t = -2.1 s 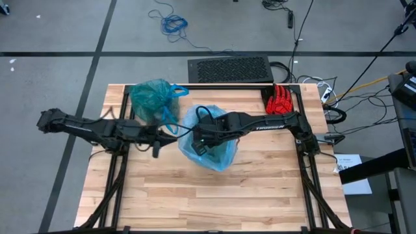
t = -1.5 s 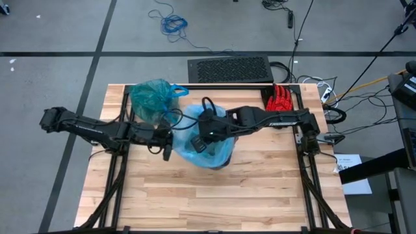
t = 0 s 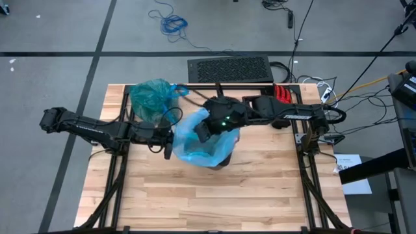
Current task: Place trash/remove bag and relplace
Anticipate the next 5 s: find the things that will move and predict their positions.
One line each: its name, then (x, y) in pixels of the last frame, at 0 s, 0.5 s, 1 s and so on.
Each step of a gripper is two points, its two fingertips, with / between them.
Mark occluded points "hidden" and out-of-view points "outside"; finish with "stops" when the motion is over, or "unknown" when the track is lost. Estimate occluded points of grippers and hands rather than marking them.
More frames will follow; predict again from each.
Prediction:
light blue bin liner: (205, 137) (201, 135) (200, 138) (210, 138) (211, 138) (211, 137) (211, 140) (212, 141) stops
robot's left gripper: (187, 142)/(187, 142) (187, 142)/(187, 142) (187, 141)/(187, 141) (187, 141)/(187, 141) (187, 135)/(187, 135) (187, 130)/(187, 130) (190, 135)/(190, 135) stops
robot's right gripper: (195, 130)/(195, 130) (181, 124)/(182, 121) (171, 122)/(170, 119) (216, 118)/(220, 114) (244, 120)/(250, 118) (249, 124)/(249, 124) (245, 134)/(245, 134) (252, 134)/(253, 134) (252, 131)/(260, 128) (232, 121)/(236, 117) (223, 118)/(226, 116)

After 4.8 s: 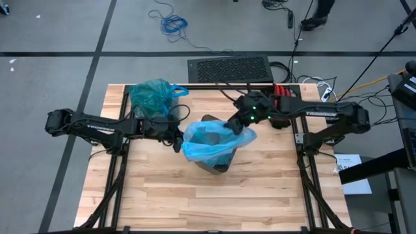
robot's right gripper: (224, 125)/(228, 122) (224, 113)/(224, 113) (226, 119)/(226, 119) (231, 120)/(233, 119) (236, 107)/(239, 102) (227, 146)/(228, 137) (219, 159)/(219, 150) (219, 156)/(219, 155) (221, 173)/(221, 173) (224, 186)/(224, 186) (221, 183)/(221, 183)

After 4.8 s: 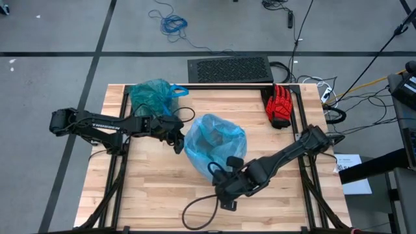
light blue bin liner: (215, 146) (215, 148) (215, 151) (216, 155) (216, 154) (216, 154) (216, 152) (217, 152) (216, 152) (216, 149) (218, 142)
robot's left gripper: (190, 140)/(190, 140) (194, 141)/(194, 141) (194, 144)/(194, 144) (188, 140)/(188, 140) (197, 136)/(197, 136) (201, 135)/(201, 135) (204, 136)/(204, 136) (202, 134)/(202, 134) (198, 137)/(198, 137) (193, 150)/(193, 150) (196, 149)/(196, 149)
robot's right gripper: (222, 185)/(222, 185) (221, 186)/(221, 185) (218, 200)/(222, 190) (241, 178)/(247, 169) (252, 150)/(252, 150) (243, 144)/(243, 144) (244, 146)/(244, 146) (249, 143)/(249, 143) (245, 153)/(245, 153) (232, 160)/(232, 160) (235, 155)/(235, 155)

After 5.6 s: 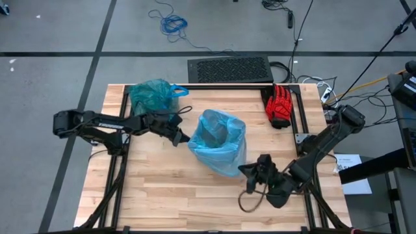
robot's left gripper: (192, 141)/(192, 141) (193, 140)/(193, 140) (193, 140)/(193, 140) (193, 134)/(193, 134) (198, 130)/(198, 130) (199, 137)/(199, 137) (197, 126)/(197, 126) (195, 125)/(195, 125) (193, 114)/(193, 114) (190, 109)/(190, 109) (189, 108)/(189, 108)
robot's right gripper: (239, 166)/(239, 166) (228, 160)/(228, 160) (227, 166)/(227, 166) (235, 159)/(235, 159) (232, 139)/(232, 139) (241, 143)/(241, 143) (249, 134)/(249, 134) (245, 143)/(245, 143) (226, 114)/(226, 114) (215, 131)/(215, 131) (213, 136)/(213, 136)

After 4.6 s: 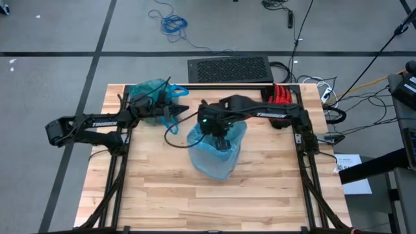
robot's right gripper: (214, 133)/(214, 133) (213, 135)/(213, 135) (209, 136)/(209, 136) (211, 139)/(211, 139) (207, 139)/(207, 139) (203, 142)/(203, 142) (203, 140)/(203, 140) (203, 135)/(203, 135) (201, 138)/(201, 138) (192, 135)/(192, 135) (189, 119)/(189, 119)

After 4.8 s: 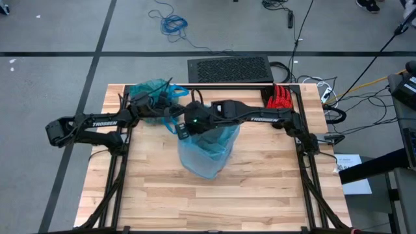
robot's left gripper: (189, 111)/(189, 111) (189, 111)/(189, 111) (189, 111)/(189, 111) (189, 107)/(189, 107) (189, 108)/(189, 108) (191, 113)/(191, 113) (192, 115)/(192, 115) (192, 119)/(192, 119) (192, 119)/(192, 119) (193, 123)/(193, 123) (194, 123)/(194, 123)
robot's right gripper: (185, 128)/(185, 128) (204, 115)/(204, 115) (234, 92)/(234, 92) (224, 90)/(224, 90) (233, 100)/(233, 100) (233, 112)/(233, 112) (226, 126)/(226, 126) (231, 126)/(231, 126) (233, 136)/(233, 136) (228, 141)/(228, 141) (237, 148)/(237, 148)

